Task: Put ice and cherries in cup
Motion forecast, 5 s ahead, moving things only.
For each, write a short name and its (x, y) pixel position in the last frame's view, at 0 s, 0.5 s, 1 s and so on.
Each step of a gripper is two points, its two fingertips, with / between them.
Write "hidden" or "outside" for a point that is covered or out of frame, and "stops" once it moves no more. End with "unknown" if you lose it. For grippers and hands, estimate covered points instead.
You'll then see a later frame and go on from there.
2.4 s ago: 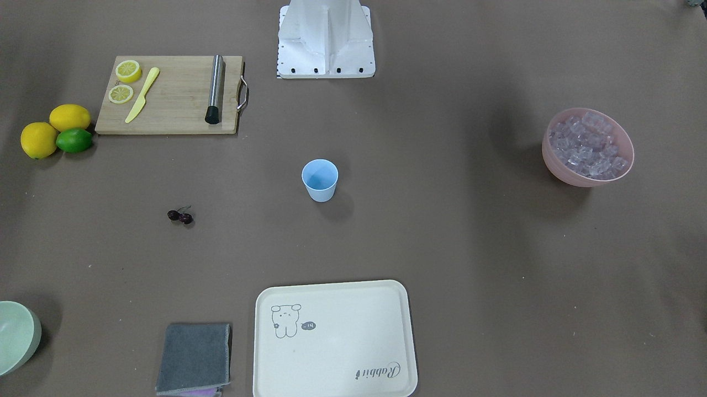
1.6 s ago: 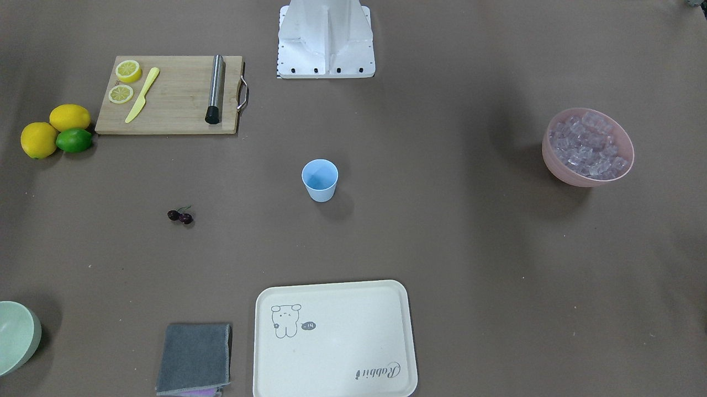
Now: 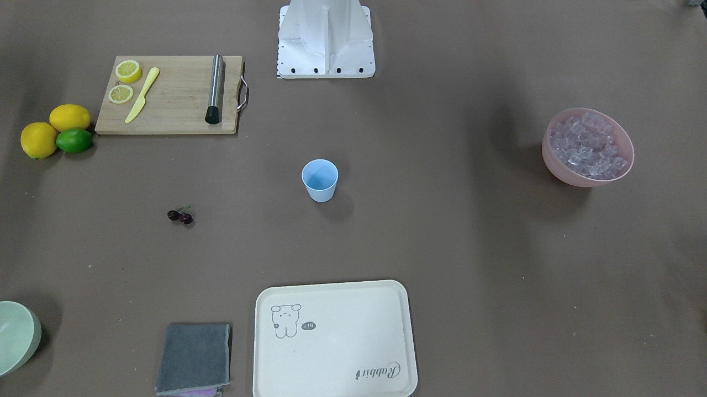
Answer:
robot's left gripper: outside outside outside outside outside outside outside outside/(695, 137) (662, 144)/(621, 132) (626, 147)/(587, 133) (609, 159)/(572, 145)

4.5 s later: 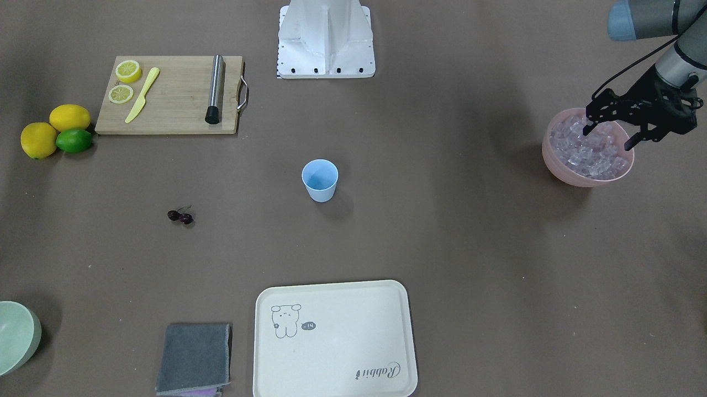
clear ice cube: (574, 159) (574, 159) (574, 159) (574, 159) (574, 159) (574, 159) (574, 158) (574, 157) (573, 155) (557, 157) (524, 164)
robot's left gripper: (624, 148)/(585, 134) (609, 160)/(571, 146) (605, 166)/(568, 153) (605, 168)/(568, 155) (597, 167)/(562, 154) (592, 167)/(559, 154) (582, 165)/(565, 159) (579, 164)/(568, 160) (577, 157)/(568, 153) (610, 159)/(600, 155) (595, 168)/(584, 163)

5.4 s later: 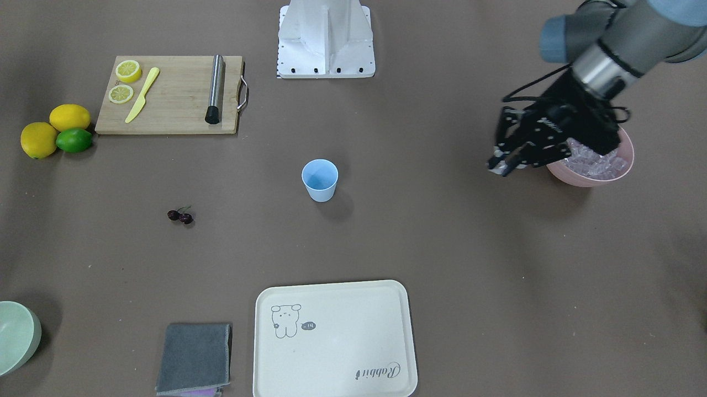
clear ice cube: (498, 169) (408, 171) (318, 173) hidden hidden hidden hidden hidden hidden hidden hidden
robot's left gripper: (480, 173)/(470, 167) (354, 166)/(343, 161) (322, 175)/(312, 171) (319, 179)/(308, 174) (358, 179)/(320, 164) (482, 157)/(440, 143) (601, 131)/(557, 121) (636, 127)/(594, 125) (636, 132)/(600, 141) (627, 153)/(594, 162) (622, 152)/(592, 161)

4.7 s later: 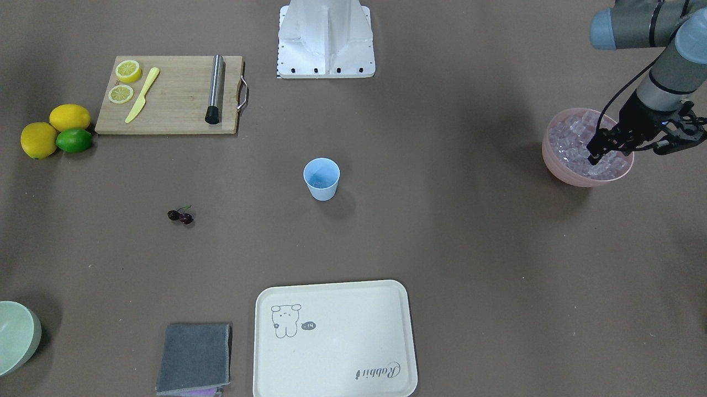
clear ice cube: (600, 160) (600, 160) (600, 160) (600, 160) (600, 160) (601, 159) (602, 158) (608, 157) (617, 156) (606, 155) (512, 155)
robot's left gripper: (623, 154)/(592, 163) (623, 151)/(593, 159) (625, 151)/(595, 160) (619, 146)/(590, 154) (619, 146)/(590, 154) (619, 152)/(590, 159) (616, 155)/(595, 160) (610, 157)/(600, 159) (626, 155)/(615, 158) (624, 167)/(612, 168) (496, 191)/(483, 188)

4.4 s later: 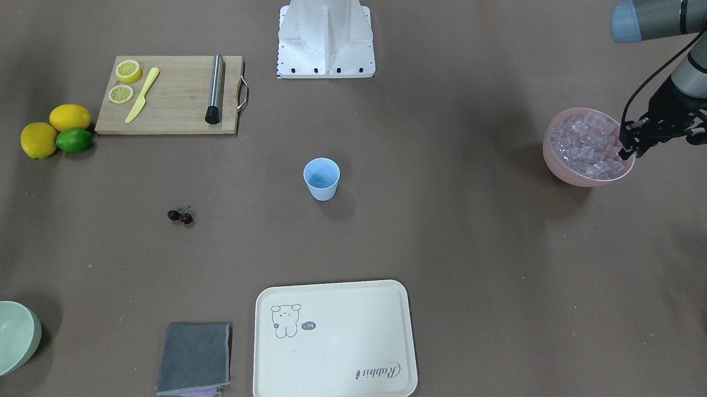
clear ice cube: (625, 154) (531, 155) (437, 156) (343, 156) hidden hidden hidden hidden hidden hidden hidden
robot's left gripper: (631, 159)/(620, 161) (527, 190)/(514, 188) (392, 173)/(380, 169) (339, 159)/(327, 155) (330, 178)/(319, 175) (339, 173)/(307, 163) (437, 151)/(391, 141) (597, 137)/(546, 127) (644, 136)/(598, 127) (648, 149)/(605, 143) (618, 155)/(579, 150)

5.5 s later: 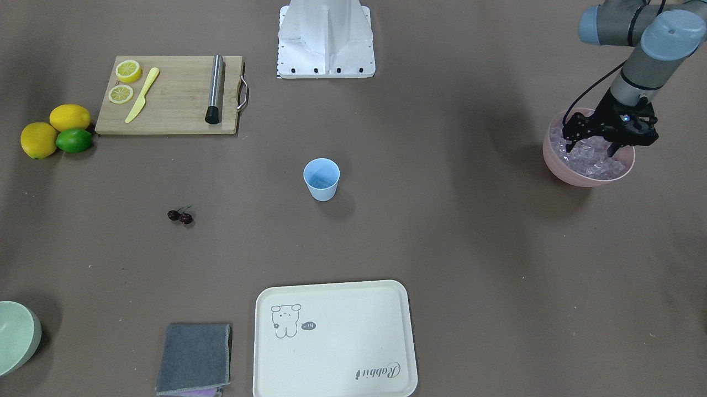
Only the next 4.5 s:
clear ice cube: (589, 152) (589, 152) (589, 152) (589, 152) (589, 152) (590, 149) (593, 144) (536, 147) (460, 152) (384, 158)
robot's left gripper: (607, 155)/(568, 151) (607, 156)/(572, 151) (606, 154)/(576, 150) (603, 154)/(579, 151) (601, 154)/(577, 150) (593, 153)/(579, 151) (594, 148)/(580, 146) (601, 152)/(586, 148) (519, 182)/(504, 177) (393, 172)/(378, 166)

